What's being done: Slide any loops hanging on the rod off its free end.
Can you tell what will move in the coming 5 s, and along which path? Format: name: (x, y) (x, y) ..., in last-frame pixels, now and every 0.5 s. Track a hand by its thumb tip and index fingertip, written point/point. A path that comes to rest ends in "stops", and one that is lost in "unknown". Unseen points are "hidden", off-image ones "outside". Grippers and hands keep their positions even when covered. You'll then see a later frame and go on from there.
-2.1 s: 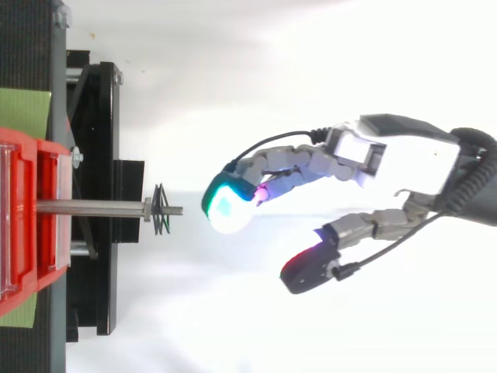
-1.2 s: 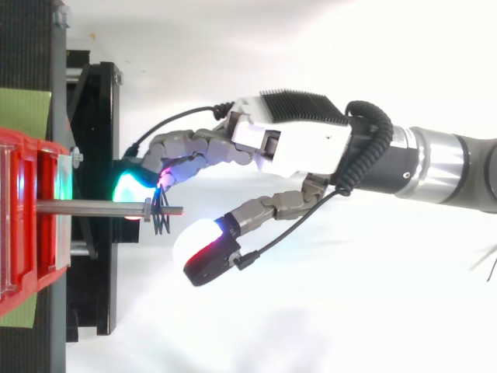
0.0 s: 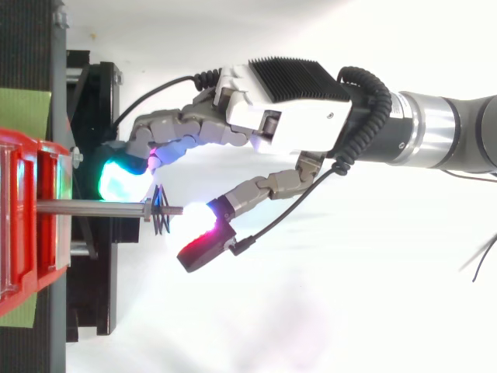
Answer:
robot hand with glowing fingertips: (172, 246)/(119, 202) (171, 239)/(127, 200) (170, 239)/(129, 203) (170, 240)/(134, 213) (168, 234)/(142, 220) (174, 237)/(146, 222) (178, 241)/(146, 220) (177, 239)/(147, 219) (175, 235)/(148, 219) (174, 234)/(150, 220) (175, 235)/(153, 225)

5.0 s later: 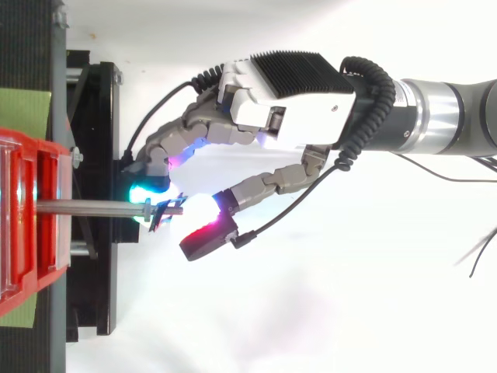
black rectangular loop: (165, 212) (172, 218) (195, 213) (231, 203) (263, 186) (269, 201) (275, 204) (280, 206) (280, 205) (283, 211) (283, 212)
black rectangular loop: (167, 212) (175, 218) (197, 214) (232, 204) (260, 192) (260, 217) (262, 221) (279, 222) (278, 222) (289, 226) (291, 226)
black rectangular loop: (170, 211) (176, 218) (199, 214) (234, 202) (265, 188) (272, 207) (279, 213) (286, 218) (287, 219) (291, 221) (292, 223)
robot hand with glowing fingertips: (175, 235)/(153, 225) (187, 247)/(164, 235) (214, 239)/(191, 227) (248, 232)/(230, 221) (275, 218)/(256, 204) (282, 226)/(263, 218) (285, 225)/(273, 223) (295, 232)/(278, 225) (291, 228)/(279, 225) (299, 238)/(280, 224) (294, 232)/(280, 224)

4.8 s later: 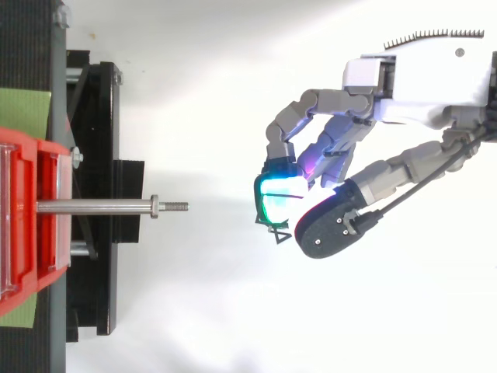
black rectangular loop: (282, 211) (283, 213) (287, 215) (289, 220) (296, 227) (299, 229) (305, 227) (312, 229) (317, 230) (325, 232) (339, 221)
black rectangular loop: (291, 222) (292, 223) (294, 225) hidden hidden hidden hidden hidden hidden (309, 207) (309, 207)
robot hand with glowing fingertips: (294, 232)/(280, 224) (294, 233)/(280, 225) (296, 237)/(280, 225) (290, 228)/(280, 225) (287, 224)/(280, 225) (287, 225)/(282, 227) (295, 227)/(290, 229) (299, 227)/(296, 234) (302, 225)/(301, 236) (310, 217)/(316, 242) (315, 204)/(325, 244)

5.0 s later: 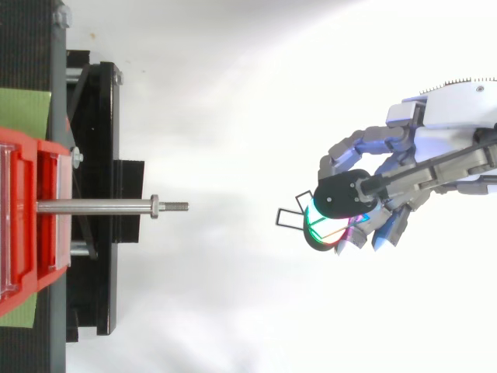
black rectangular loop: (339, 221) (337, 219) (348, 215) (358, 211) (366, 209) (366, 212) (366, 216) stops
robot hand with glowing fingertips: (315, 204)/(325, 244) (314, 207)/(326, 246) (323, 201)/(336, 242) (331, 196)/(346, 238) (339, 192)/(353, 235) (340, 193)/(354, 234) (341, 195)/(355, 234) (343, 195)/(355, 234) (346, 199)/(355, 235) (348, 207)/(355, 235) (346, 208)/(355, 235)

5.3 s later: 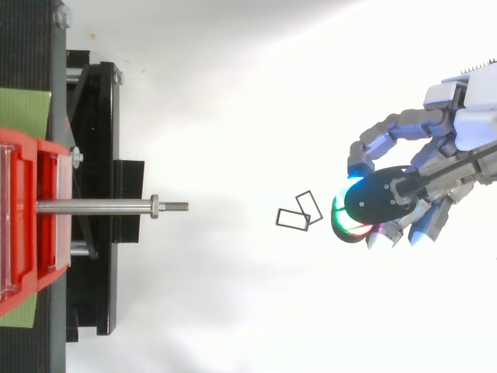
black rectangular loop: (367, 215) (373, 214) (386, 215) (393, 216) (370, 215) (347, 225) (337, 232) stops
robot hand with glowing fingertips: (345, 207)/(354, 235) (353, 205)/(360, 235) (366, 211)/(367, 231) (375, 219)/(369, 225) (354, 219)/(345, 220) (334, 232)/(318, 225) (324, 242)/(305, 228) stops

